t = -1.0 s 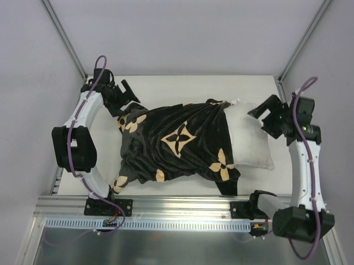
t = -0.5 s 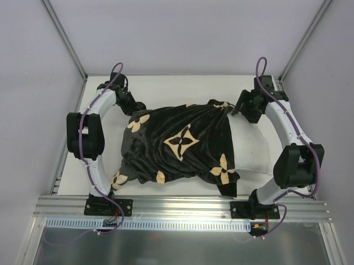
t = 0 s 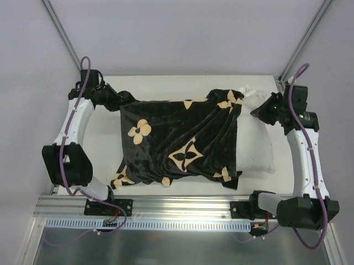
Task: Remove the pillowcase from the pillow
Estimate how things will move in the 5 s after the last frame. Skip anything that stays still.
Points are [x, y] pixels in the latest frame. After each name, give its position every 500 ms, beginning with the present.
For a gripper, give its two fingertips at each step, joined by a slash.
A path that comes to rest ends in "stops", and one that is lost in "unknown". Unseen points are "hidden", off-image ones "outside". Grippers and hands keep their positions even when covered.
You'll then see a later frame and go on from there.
black pillowcase with tan flowers: [179, 139] [176, 141] [179, 140] [185, 138] [186, 138] [187, 130] [172, 136] [168, 144] [167, 145] [167, 146] [163, 147]
white pillow: [204, 134] [213, 140] [214, 139] [214, 136] [214, 135] [220, 128] [224, 130] [225, 135] [223, 138] stops
robot's left gripper: [128, 104]/[128, 104] [93, 107]/[93, 106] [92, 105]/[95, 98] [128, 127]/[145, 120] [152, 167]/[161, 166] [135, 141]/[135, 140] [95, 141]/[95, 141] [99, 138]/[114, 125] [136, 111]/[153, 104] [163, 115]/[164, 115] [122, 107]/[122, 107]
robot's right gripper: [254, 113]/[254, 113] [273, 123]/[273, 123] [272, 120]/[274, 125] [264, 125]/[278, 140] [251, 144]/[258, 152] [265, 126]/[265, 126] [272, 122]/[272, 122] [275, 111]/[283, 129] [247, 113]/[265, 123] [246, 125]/[246, 125] [262, 126]/[262, 126]

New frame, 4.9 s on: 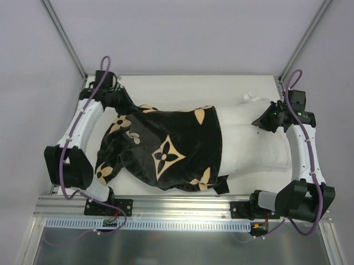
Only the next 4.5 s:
black pillowcase with tan flowers: [165, 148] [159, 146] [158, 150] [157, 150] [156, 150] [144, 146] [124, 135] [118, 134] [119, 136] [119, 137]
white pillow: [221, 140] [226, 142] [231, 145] [231, 145] [232, 145] [258, 141] [258, 120] [238, 127] stops
robot's left gripper: [139, 110]/[139, 110] [103, 107]/[103, 107] [105, 109]/[119, 96] [151, 135]/[169, 137] [170, 156]/[170, 156] [123, 133]/[124, 133] [95, 91]/[95, 91] [88, 100]/[96, 94] [98, 103]/[117, 95] [122, 108]/[142, 106]
robot's right gripper: [255, 124]/[255, 124] [272, 132]/[272, 132] [267, 121]/[279, 137] [239, 132]/[257, 140] [235, 145]/[235, 145] [266, 125]/[266, 125] [276, 101]/[276, 101] [245, 117]/[249, 122] [247, 97]/[262, 107] [256, 96]/[275, 106]

